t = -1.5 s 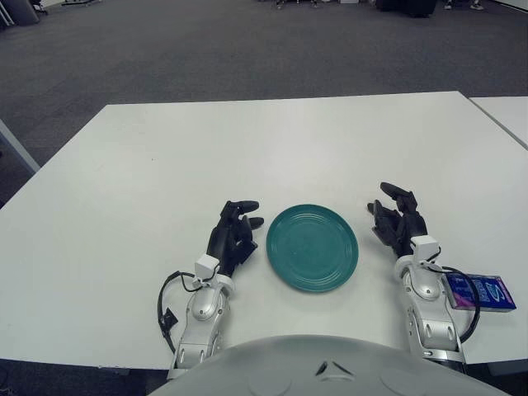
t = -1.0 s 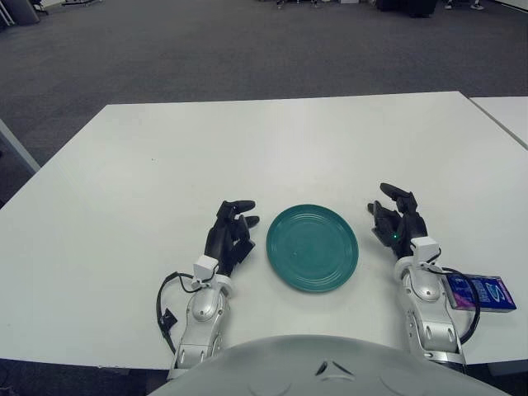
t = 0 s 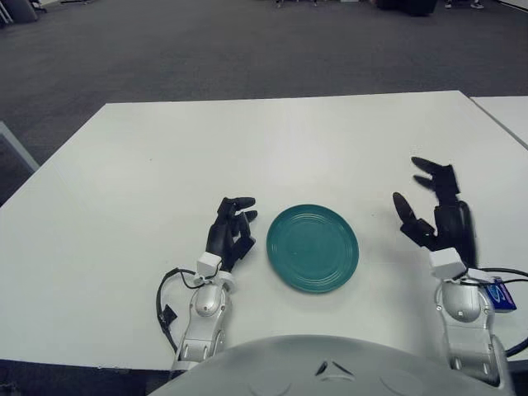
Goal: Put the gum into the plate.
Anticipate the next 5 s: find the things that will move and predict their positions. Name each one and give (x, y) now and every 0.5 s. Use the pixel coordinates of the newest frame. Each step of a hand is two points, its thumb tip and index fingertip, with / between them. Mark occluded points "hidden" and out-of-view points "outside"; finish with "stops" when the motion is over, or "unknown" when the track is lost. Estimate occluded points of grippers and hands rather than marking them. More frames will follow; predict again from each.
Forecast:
left robot hand: (243, 213)/(255, 200) (243, 213)/(255, 200) (243, 213)/(256, 200) (243, 212)/(255, 200) (239, 206)/(251, 194) (234, 196)/(245, 185) (236, 192)/(246, 181) (238, 188)/(247, 177) (237, 186)/(246, 174) stops
right robot hand: (395, 194)/(412, 159) (400, 197)/(418, 158) (405, 200)/(424, 156) (414, 202)/(437, 156) (422, 207)/(448, 161) (436, 213)/(467, 172) (446, 212)/(478, 175) (427, 204)/(452, 169) (427, 200)/(450, 167) (421, 198)/(442, 166) (420, 210)/(438, 177)

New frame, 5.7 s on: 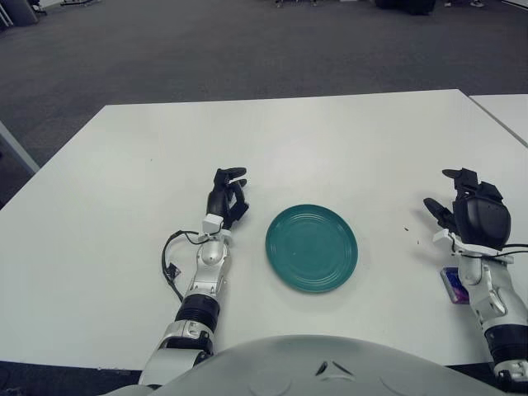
blue and purple gum pack: (478, 286) (477, 282) (478, 279) (483, 324) (480, 328) (480, 329) (482, 331) (483, 332) (489, 337) (493, 342) (496, 347)
left robot hand: (237, 182)/(246, 170) (234, 184)/(243, 172) (233, 186)/(242, 174) (230, 191)/(238, 177) (230, 194)/(238, 181) (230, 194)/(238, 180) (231, 193)/(238, 179) (232, 192)/(239, 178) (233, 191)/(241, 179) (236, 189)/(244, 177) (237, 189)/(245, 177)
right robot hand: (425, 200)/(443, 172) (424, 193)/(443, 165) (428, 185)/(446, 158) (412, 194)/(428, 167) (406, 192)/(420, 163) (398, 186)/(413, 158) (393, 190)/(409, 160) (388, 194)/(405, 163) (402, 194)/(423, 158) (407, 198)/(431, 158) (411, 205)/(430, 166)

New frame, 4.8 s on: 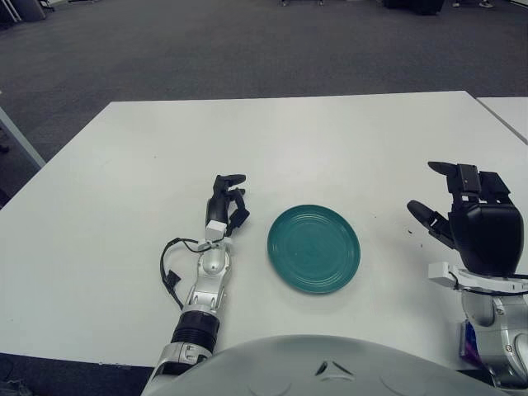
blue and purple gum pack: (496, 346) (497, 349) (498, 351) (497, 349) (490, 335) (482, 318) (473, 301) (459, 282) (444, 267) (433, 254) (432, 251)
right robot hand: (408, 203)/(428, 163) (415, 208)/(432, 169) (419, 210)/(436, 172) (433, 230)/(454, 195) (441, 220)/(467, 187) (442, 204)/(472, 172) (435, 189)/(464, 157) (410, 179)/(434, 148) (385, 173)/(402, 144) (366, 171)/(378, 142) (344, 178)/(353, 149)

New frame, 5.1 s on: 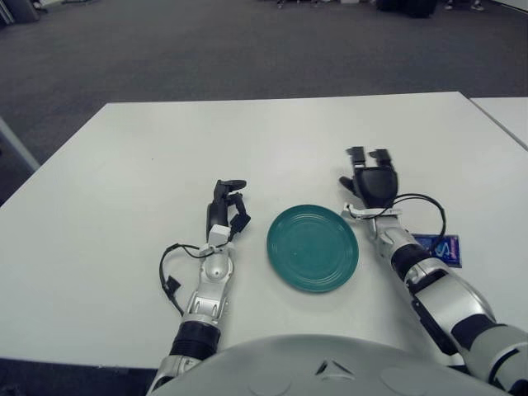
right robot hand: (340, 179)/(347, 150) (334, 179)/(341, 150) (328, 180)/(333, 151) (326, 177)/(333, 148) (332, 167)/(341, 138) (351, 165)/(361, 130) (374, 187)/(381, 147) (388, 213)/(394, 172) (396, 234)/(401, 192) (396, 239)/(403, 197) (401, 243)/(410, 202)

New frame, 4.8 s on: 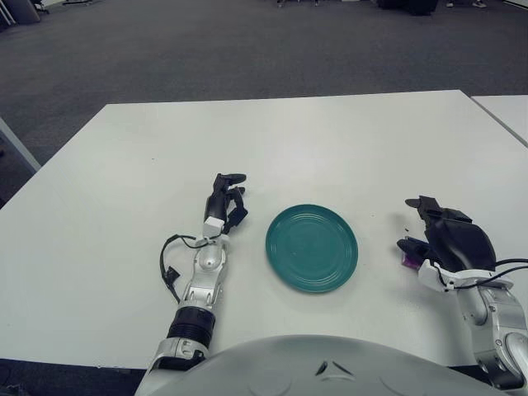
left robot hand: (237, 188)/(246, 177) (233, 189)/(243, 178) (232, 189)/(243, 178) (232, 189)/(243, 178) (232, 189)/(243, 178) (232, 190)/(240, 177) (231, 191)/(239, 178) (230, 191)/(238, 177) (229, 190)/(236, 177) stops
right robot hand: (398, 243)/(406, 201) (405, 243)/(416, 202) (408, 252)/(418, 207) (405, 252)/(415, 205) (404, 264)/(412, 215) (408, 283)/(417, 239) (414, 276)/(428, 238) (414, 275)/(428, 238) (415, 275)/(428, 241) (414, 276)/(426, 243) (411, 280)/(422, 246)

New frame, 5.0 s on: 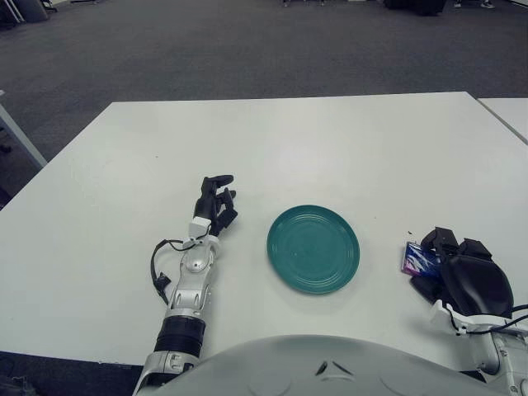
blue and purple gum pack: (433, 263) (424, 240) (379, 214) (359, 221) (339, 228) (327, 233) (321, 228) (312, 227) (308, 229) stops
left robot hand: (226, 189)/(233, 177) (227, 189)/(233, 179) (233, 192)/(238, 181) (234, 193)/(240, 182) (235, 193)/(242, 183) (236, 194)/(243, 184) (234, 195)/(240, 182) (233, 196)/(239, 181) (234, 196)/(242, 182) (236, 197)/(245, 182) (238, 198)/(247, 183)
right robot hand: (411, 280)/(422, 246) (405, 256)/(413, 221) (360, 230)/(367, 195) (344, 238)/(346, 203) (329, 245)/(326, 211) (322, 251)/(314, 217) (315, 247)/(308, 210) (308, 235)/(307, 195) (306, 229)/(307, 187) (315, 217)/(320, 178) (350, 190)/(361, 163)

